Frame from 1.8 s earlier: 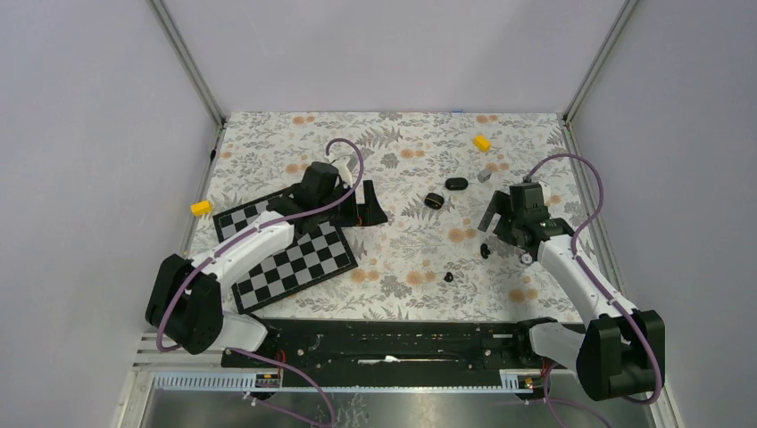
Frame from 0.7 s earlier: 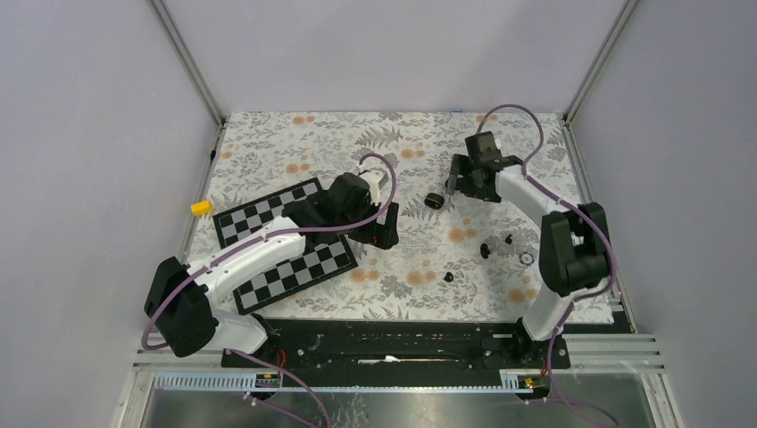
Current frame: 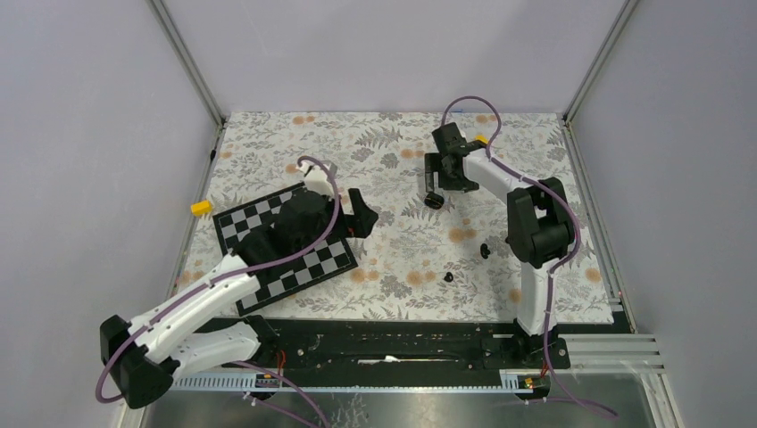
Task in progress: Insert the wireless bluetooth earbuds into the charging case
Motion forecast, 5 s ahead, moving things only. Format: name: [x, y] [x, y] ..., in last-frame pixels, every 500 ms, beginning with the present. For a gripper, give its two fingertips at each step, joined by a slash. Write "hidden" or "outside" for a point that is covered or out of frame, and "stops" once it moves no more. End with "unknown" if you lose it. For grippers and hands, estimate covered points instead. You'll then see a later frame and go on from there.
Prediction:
black oval charging case: [457, 183] [457, 183] [457, 183] [457, 183] [457, 183] [457, 183] [459, 183] [460, 183] [459, 189] [426, 221] [406, 246]
robot's left gripper: [345, 212]/[376, 214] [341, 213]/[374, 213] [339, 214]/[372, 214] [337, 217]/[370, 217] [337, 218]/[370, 218] [337, 218]/[371, 218] [338, 219]/[371, 219] [339, 220]/[372, 219] [340, 220]/[373, 219] [309, 211]/[341, 202] [307, 230]/[335, 218]
robot's right gripper: [436, 191]/[465, 190] [445, 183]/[474, 181] [444, 187]/[473, 185] [445, 188]/[470, 187] [443, 186]/[467, 185] [443, 186]/[470, 183] [447, 186]/[471, 182] [448, 186]/[470, 182] [447, 190]/[468, 188] [409, 204]/[430, 196] [395, 251]/[415, 238]

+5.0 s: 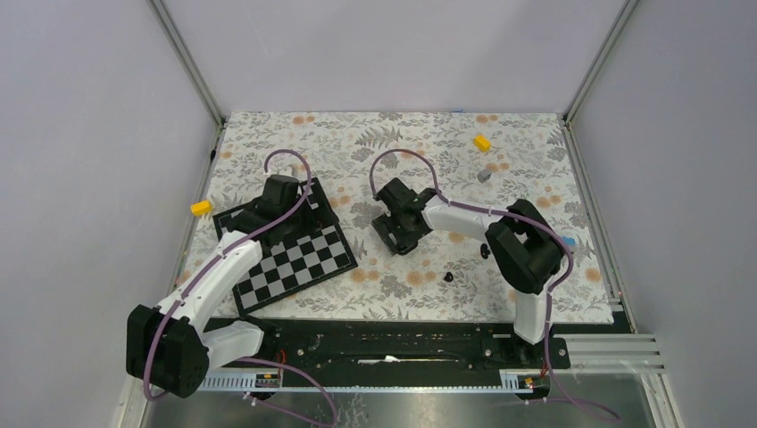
robot's left gripper: [308, 231]/[336, 219] [319, 234]/[347, 224] [371, 242]/[397, 241] [381, 244]/[401, 242] [386, 244]/[404, 243] [388, 243]/[402, 243] [389, 243]/[402, 242] [386, 240]/[399, 239] [392, 233]/[401, 232] stops
robot's right gripper: [394, 252]/[416, 237] [399, 242]/[428, 232] [415, 239]/[434, 243] [409, 243]/[421, 249] [407, 244]/[418, 250] [408, 243]/[416, 247] [411, 245]/[416, 247] [414, 249]/[419, 252] [405, 244]/[417, 250] [402, 242]/[412, 249] [401, 239]/[409, 246]

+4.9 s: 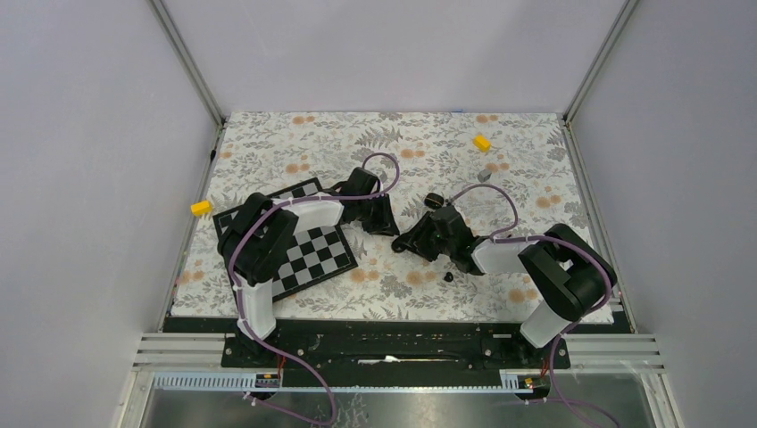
black oval charging case: [401, 244] [401, 244] [401, 245] [405, 246] [408, 248] [411, 237] [407, 227] [402, 221] stops
robot's left gripper: [395, 234]/[399, 233] [396, 235]/[400, 234] [397, 237]/[401, 236] [392, 238]/[398, 237] [387, 233]/[395, 231] [376, 232]/[394, 227] [386, 231]/[398, 224] [396, 224]/[402, 218] [401, 220]/[402, 217] stops
robot's right gripper: [400, 239]/[409, 246] [401, 238]/[408, 246] [401, 239]/[407, 246] [407, 241]/[412, 246] [409, 246]/[414, 249] [414, 237]/[418, 239] [409, 221]/[413, 223] [405, 217]/[407, 219] stops

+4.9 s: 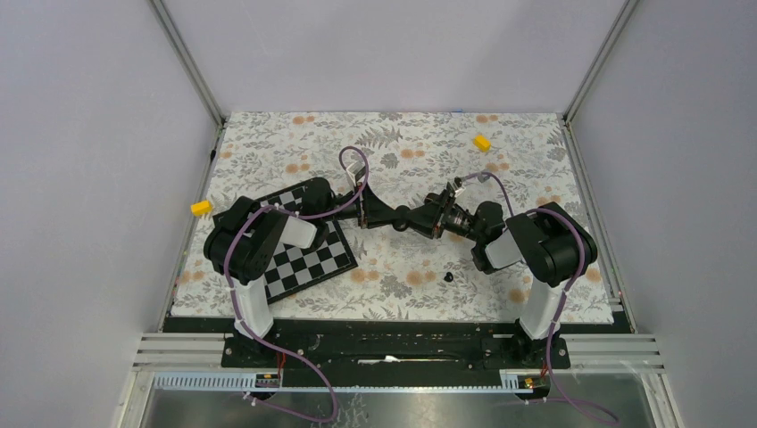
robot's left gripper: [401, 217]/[401, 215] [401, 218]/[401, 216] [399, 212]/[399, 210] [398, 205]/[397, 203] [398, 197]/[397, 195] [397, 198]/[397, 197] [395, 200]/[395, 198] [387, 189]/[387, 188] [385, 193]/[387, 190] [374, 208]/[388, 215] [385, 216]/[400, 245]
robot's right gripper: [403, 214]/[403, 219] [403, 216]/[403, 219] [402, 211]/[401, 214] [400, 204]/[399, 207] [400, 196]/[399, 199] [401, 198]/[401, 199] [401, 200]/[401, 202] [402, 209]/[404, 211] [403, 213]/[405, 216] [406, 219]/[409, 224] [413, 215]/[414, 221]

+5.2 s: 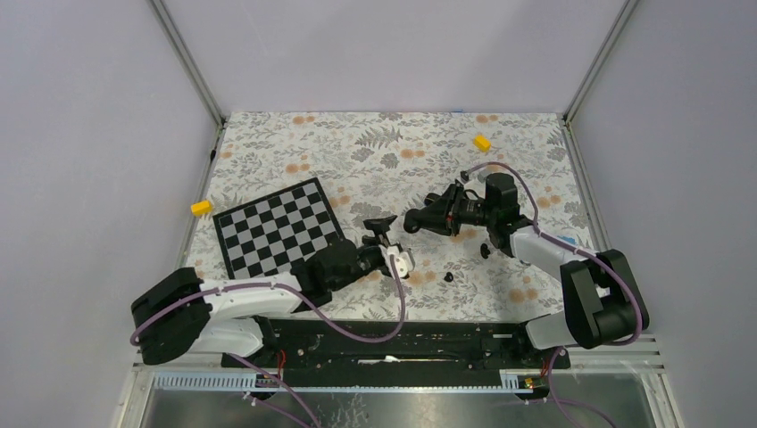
black oval charging case: [412, 221] [413, 221] [415, 224] [421, 229] [428, 236] [432, 247] [428, 247] [416, 246] stops
robot's left gripper: [397, 218]/[410, 247] [401, 217]/[410, 237] [404, 216]/[414, 236] [377, 204]/[404, 233] [346, 200]/[378, 208] [344, 210]/[374, 212] stops
robot's right gripper: [413, 216]/[414, 222] [414, 217]/[415, 222] [415, 216]/[416, 221] [430, 233]/[435, 237] [425, 235]/[433, 236] [430, 244]/[438, 245] [425, 243]/[434, 245] [412, 241]/[429, 245] [409, 238]/[433, 240] [411, 250]/[436, 249] [435, 253]/[462, 253]

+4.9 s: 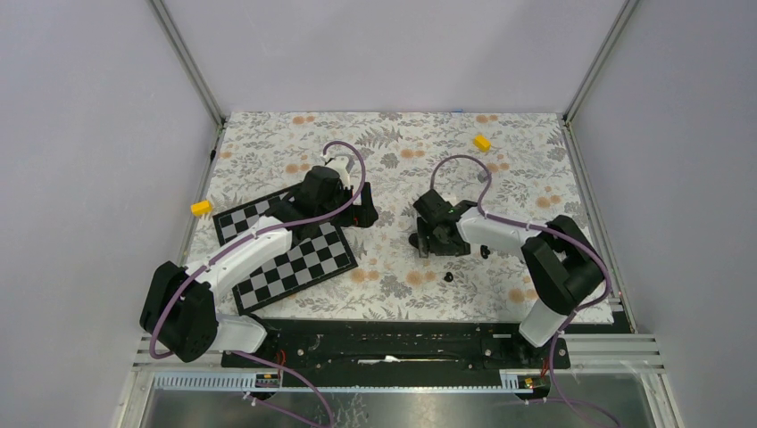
black oval charging case: [419, 241] [420, 242] [420, 242] [420, 243] [417, 249] [406, 258] [405, 258] [404, 257] [401, 253] stops
robot's left gripper: [347, 213]/[376, 215] [353, 219]/[382, 220] [388, 224]/[414, 226] [393, 225]/[420, 228] [395, 233]/[422, 240] [377, 240]/[405, 247] [372, 233]/[401, 237] [361, 223]/[390, 225] [357, 219]/[386, 219] [353, 221]/[382, 222] [370, 236]/[396, 234]
robot's right gripper: [429, 255]/[456, 253] [431, 240]/[455, 245] [438, 249]/[462, 256] [439, 258]/[463, 264] [430, 257]/[453, 262] [428, 255]/[450, 259] [406, 261]/[428, 263] [387, 267]/[406, 270] [389, 260]/[410, 263] [398, 234]/[419, 240] [405, 252]/[416, 257]

